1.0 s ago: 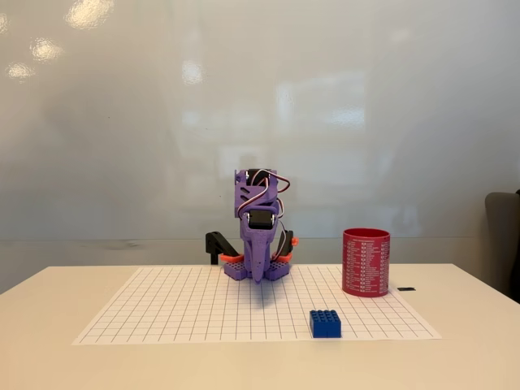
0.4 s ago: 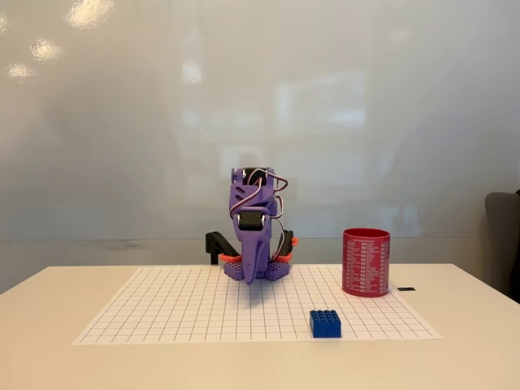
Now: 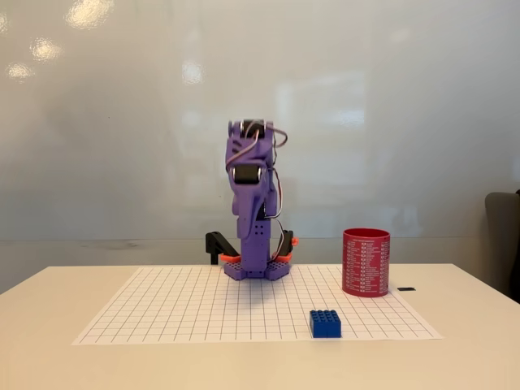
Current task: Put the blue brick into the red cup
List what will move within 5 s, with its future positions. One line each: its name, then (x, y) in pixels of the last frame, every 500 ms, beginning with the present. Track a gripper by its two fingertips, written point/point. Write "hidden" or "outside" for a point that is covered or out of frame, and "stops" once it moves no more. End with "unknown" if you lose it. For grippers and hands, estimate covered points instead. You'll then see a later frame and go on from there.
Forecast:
blue brick: (325, 323) (325, 323) (325, 323) (325, 323) (325, 323) (325, 323) (325, 323) (318, 310) (305, 268) (340, 190) (375, 187)
purple robot gripper: (245, 236)/(244, 238) (283, 227)/(284, 230) (336, 240)/(339, 241) (346, 272)/(348, 273) (336, 277)/(342, 274) (327, 281)/(336, 275) (322, 305)/(330, 314) (315, 312)/(319, 322) (300, 271)/(305, 275) (328, 193)/(347, 188) (365, 194)/(390, 186)

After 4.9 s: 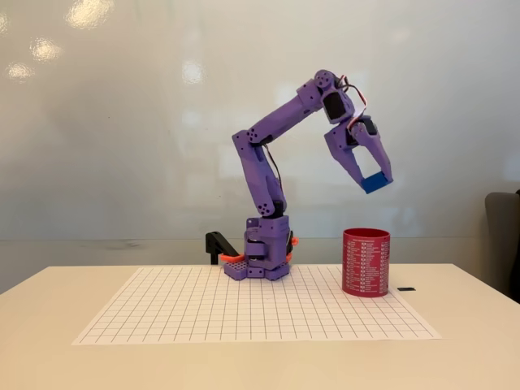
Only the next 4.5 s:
blue brick: (375, 182) (372, 205) (370, 219) hidden hidden hidden hidden hidden hidden hidden
purple robot gripper: (366, 190)/(391, 180) (362, 211)/(386, 206) (361, 225)/(381, 223) (363, 226)/(376, 224) (365, 227)/(371, 226) (329, 199)/(331, 197) (283, 163)/(283, 159) (248, 148)/(246, 144) (257, 257)/(257, 258) (257, 280)/(257, 282)

